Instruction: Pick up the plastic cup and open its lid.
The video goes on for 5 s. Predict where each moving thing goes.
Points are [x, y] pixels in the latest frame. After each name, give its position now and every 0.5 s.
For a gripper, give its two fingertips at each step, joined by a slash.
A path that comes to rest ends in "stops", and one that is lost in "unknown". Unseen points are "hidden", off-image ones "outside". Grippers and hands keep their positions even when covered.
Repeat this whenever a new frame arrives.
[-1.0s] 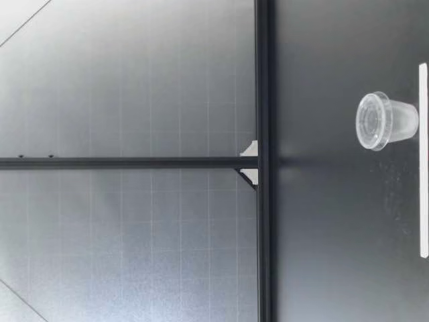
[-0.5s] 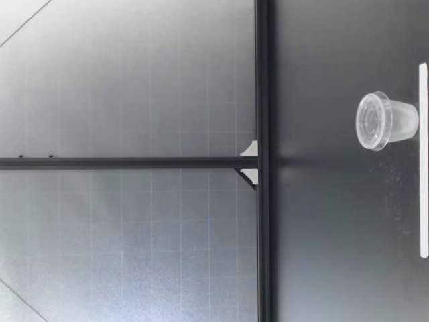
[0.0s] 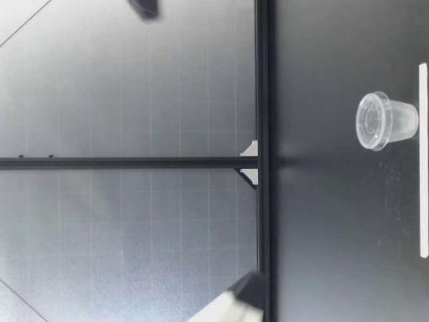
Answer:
clear plastic cup: [393, 121] [393, 121] [393, 121] [393, 120] [391, 118] [390, 121] [391, 126] [389, 136] [208, 173] [163, 178] [160, 176]
clear plastic lid: [373, 121] [373, 121] [373, 121] [376, 116] [383, 103] [384, 105] [385, 110] [383, 121] [193, 167] [145, 174] [200, 169]
robot's left gripper: [254, 284]/[254, 284] [305, 209]/[322, 214] [345, 181]/[382, 184] [362, 155]/[402, 156] [365, 142]/[406, 139] [366, 131]/[407, 126] [377, 126]/[410, 121] [374, 139]/[397, 137] [198, 180]/[196, 182] [169, 180]/[159, 184] [168, 179]/[158, 183]
robot's right gripper: [129, 9]/[129, 9] [200, 53]/[200, 53] [272, 97]/[272, 97] [317, 102]/[317, 102] [353, 88]/[353, 88] [357, 87]/[357, 87] [362, 93]/[362, 93] [259, 98]/[259, 98] [41, 58]/[38, 61] [151, 90]/[86, 102] [158, 128]/[93, 130]

